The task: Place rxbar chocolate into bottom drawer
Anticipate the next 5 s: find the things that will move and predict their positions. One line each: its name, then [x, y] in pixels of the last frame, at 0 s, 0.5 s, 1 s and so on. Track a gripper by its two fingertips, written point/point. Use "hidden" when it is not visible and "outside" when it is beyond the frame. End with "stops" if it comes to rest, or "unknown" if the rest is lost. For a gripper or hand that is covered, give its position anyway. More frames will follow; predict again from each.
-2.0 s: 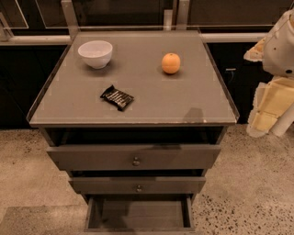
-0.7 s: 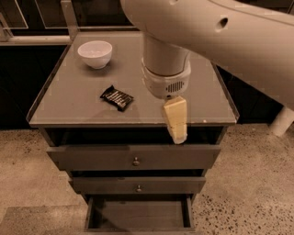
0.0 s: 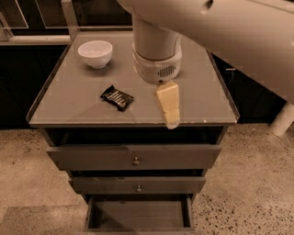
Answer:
black rxbar chocolate bar: [117, 98] [117, 98] [117, 98] [117, 98] [117, 98] [117, 98] [117, 98] [117, 98] [118, 99] [120, 101] [122, 103]
robot gripper with tan fingers: [173, 126]/[137, 70] [157, 102]/[124, 49] [143, 94]/[115, 46] [134, 99]/[108, 55] [134, 100]/[109, 56] [130, 104]/[107, 60] [128, 107]/[106, 65] [127, 114]/[105, 73] [125, 114]/[106, 81] [122, 112]/[108, 89] [119, 109]/[110, 96]

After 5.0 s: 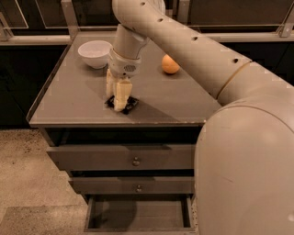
black rxbar chocolate bar: [122, 103] [122, 103] [123, 103] [127, 110] [127, 115] [133, 127] [139, 139] [143, 156] [148, 169] [151, 170] [153, 169]
robot gripper with tan fingers: [119, 109]/[110, 96] [119, 109]/[110, 96] [119, 110]/[111, 97] [121, 116]/[113, 103] [121, 121]/[113, 108] [124, 129]/[117, 115] [128, 137]/[120, 123] [133, 151]/[126, 137] [140, 163]/[135, 149] [145, 165]/[142, 152] [147, 160]/[146, 152]

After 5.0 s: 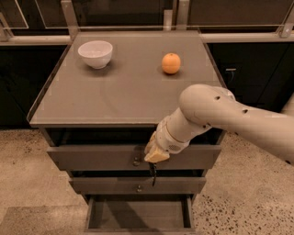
black rxbar chocolate bar: [153, 169] [151, 168] [152, 168] [167, 172] [173, 177] [175, 183] [177, 189] [176, 201] [175, 214] stops
robot gripper with tan fingers: [147, 160]/[146, 152] [148, 158]/[147, 151] [147, 156]/[147, 150] [162, 158]/[162, 152] [169, 164]/[170, 158] [172, 170]/[173, 164] [175, 177]/[176, 171] [174, 189]/[175, 184] [173, 202]/[174, 197] [173, 204]/[174, 199] [172, 205]/[174, 201]

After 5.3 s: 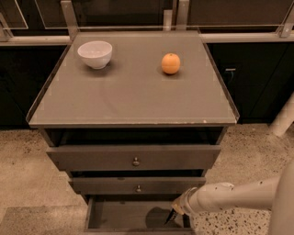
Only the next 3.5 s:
black rxbar chocolate bar: [172, 215] [173, 217] [175, 219] [173, 220] [172, 220] [171, 219] [171, 219] [173, 222]
robot gripper with tan fingers: [172, 207]/[174, 203] [173, 208]/[175, 204] [175, 212]/[176, 207] [175, 213]/[176, 208] [174, 212]/[175, 209] [174, 212]/[175, 208] [173, 212]/[175, 208] [167, 218]/[177, 207]

